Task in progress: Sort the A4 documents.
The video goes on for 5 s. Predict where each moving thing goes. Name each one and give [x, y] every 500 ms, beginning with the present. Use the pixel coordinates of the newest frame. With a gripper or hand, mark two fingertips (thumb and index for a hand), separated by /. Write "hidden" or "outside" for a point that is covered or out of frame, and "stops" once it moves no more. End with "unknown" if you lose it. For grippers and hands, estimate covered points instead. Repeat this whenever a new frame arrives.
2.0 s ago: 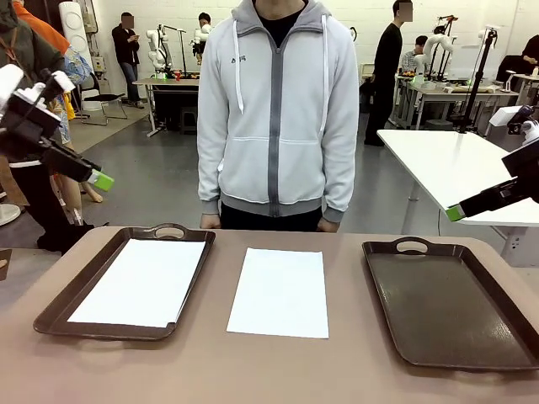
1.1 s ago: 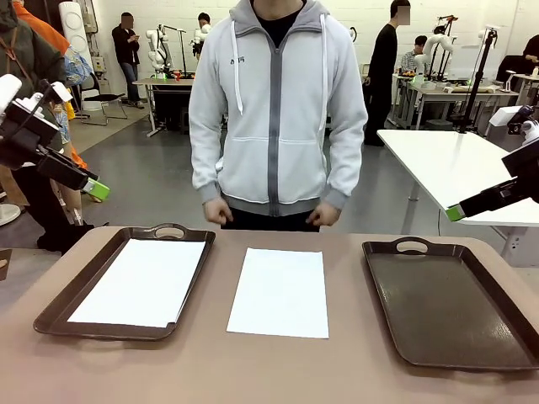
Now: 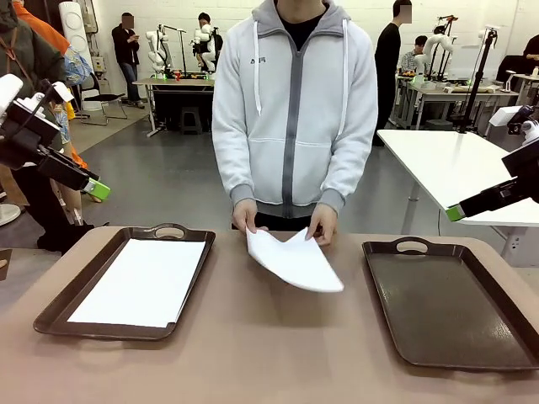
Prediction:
white A4 sheet: [293, 262] [299, 221] [280, 215] [283, 212] [285, 210] [287, 207] [288, 212] [291, 212] [288, 212] [283, 207] [280, 205]
hand on the left: [254, 232]/[253, 237] [259, 202]/[252, 207] [259, 197]/[251, 203] [258, 195]/[250, 201] [259, 194]/[250, 200] [253, 180]/[247, 190] [180, 193]/[162, 206] [168, 201]/[146, 216] [163, 201]/[141, 215] [156, 200]/[134, 214] [154, 200]/[133, 215]
hand on the right: [307, 238]/[317, 244] [314, 208]/[325, 213] [314, 200]/[325, 205] [313, 198]/[324, 203] [313, 197]/[325, 202] [317, 197]/[328, 201] [319, 199]/[331, 203] [322, 199]/[334, 203] [318, 198]/[330, 202] [311, 194]/[323, 199] [307, 192]/[320, 196]
robot's left gripper: [105, 194]/[96, 182] [105, 194]/[96, 182] [105, 194]/[96, 182] [105, 194]/[96, 182] [105, 194]/[96, 182] [105, 194]/[96, 182] [105, 194]/[96, 182] [105, 194]/[96, 182] [105, 194]/[96, 182] [131, 204]/[123, 200] [183, 193]/[172, 215]

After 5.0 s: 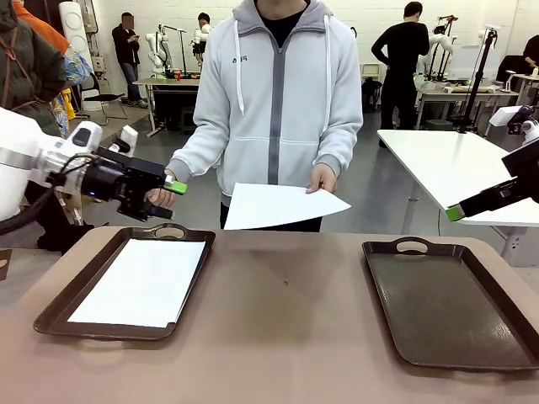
white A4 sheet: [280, 205] [278, 205] [276, 202] [276, 202] [276, 202] [277, 202] [279, 202] [280, 203] [276, 211] [263, 219] [256, 218]
hand on the left: [154, 200]/[133, 215] [157, 200]/[136, 215] [157, 200]/[137, 215] [158, 200]/[138, 215] [159, 200]/[139, 216] [160, 201]/[141, 216] [162, 201]/[143, 216] [164, 201]/[146, 217] [167, 202]/[152, 219] stops
hand on the right: [307, 192]/[320, 196] [306, 190]/[319, 195] [305, 189]/[318, 193] [304, 188]/[318, 192] [304, 188]/[318, 192] [304, 187]/[318, 192] [305, 186]/[318, 191] [305, 186]/[319, 191] [307, 186]/[317, 193] [307, 198]/[308, 203] [302, 215]/[311, 220]
robot's left gripper: [183, 193]/[172, 215] [212, 187]/[208, 220] [231, 185]/[229, 220] [241, 185]/[240, 220] [245, 185]/[246, 216] [250, 192]/[250, 206] [250, 199]/[250, 199] stops

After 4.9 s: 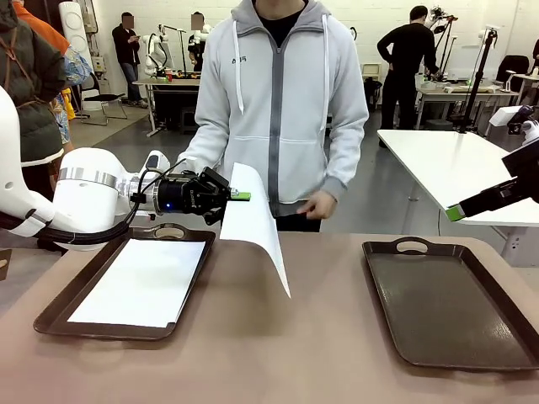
white A4 sheet: [255, 218] [257, 219] [254, 222] [246, 231] [187, 252] [162, 255] [155, 264] [150, 274] [148, 276] [146, 279] [143, 282]
hand on the right: [297, 211]/[307, 216] [323, 228]/[328, 232] [319, 232]/[325, 237] stops
robot's left gripper: [250, 200]/[250, 200] [250, 200]/[250, 200] [250, 200]/[250, 200] [239, 208]/[239, 209] [173, 226]/[173, 226] [152, 225]/[152, 225] [143, 247]/[143, 248] [135, 257]/[135, 257] [132, 263]/[130, 264] [134, 258]/[120, 269] [129, 253]/[106, 268]

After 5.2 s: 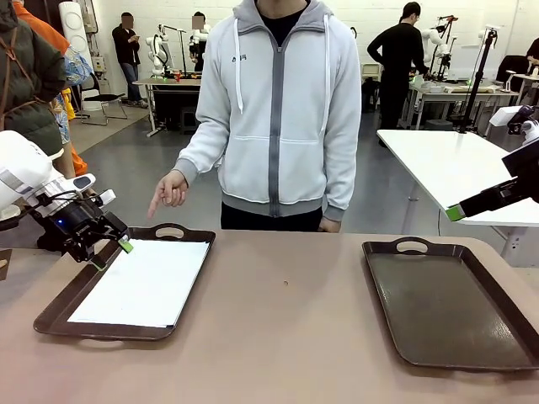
robot's left gripper: [128, 253]/[104, 268] [128, 254]/[103, 270] [129, 254]/[104, 269] [129, 254]/[104, 269] [131, 250]/[107, 263] [137, 211]/[118, 211] [91, 218]/[84, 212] [90, 217]/[83, 211] stops

